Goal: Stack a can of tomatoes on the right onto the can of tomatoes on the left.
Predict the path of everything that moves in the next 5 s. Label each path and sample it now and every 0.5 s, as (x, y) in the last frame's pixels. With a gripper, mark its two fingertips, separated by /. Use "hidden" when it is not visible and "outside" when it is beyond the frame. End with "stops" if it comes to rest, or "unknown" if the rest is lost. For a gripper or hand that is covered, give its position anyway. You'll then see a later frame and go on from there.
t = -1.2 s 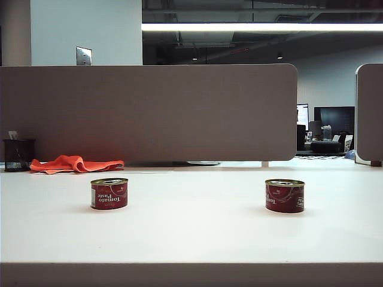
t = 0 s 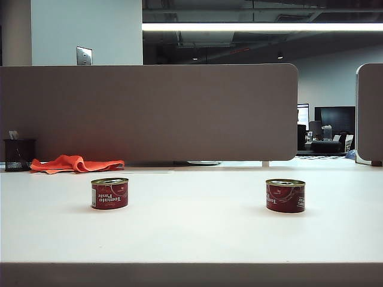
red tomato paste can: (285, 196) (285, 196) (285, 196) (285, 196) (285, 196) (287, 196) (289, 195) (262, 163) (191, 118) (130, 151) (105, 159)
robot's right gripper: outside outside (292, 70)/(328, 73) (269, 150)/(312, 154) (261, 175)/(303, 179) (266, 193)/(309, 191) (272, 191)/(301, 190) (261, 169)/(289, 169) (149, 81)/(176, 88) (101, 145)/(131, 141) (85, 157)/(117, 153)

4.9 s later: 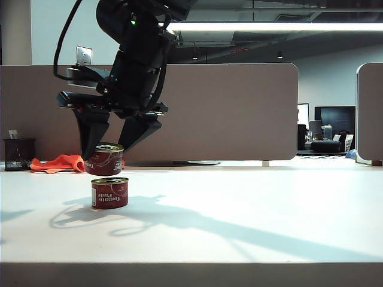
red tomato paste can: (104, 159) (106, 162) (107, 169) (111, 169) stops
robot's right gripper: (86, 157)/(117, 153) (85, 156)/(118, 153) (85, 157)/(121, 152) (114, 83)/(146, 82) outside outside outside outside outside outside outside

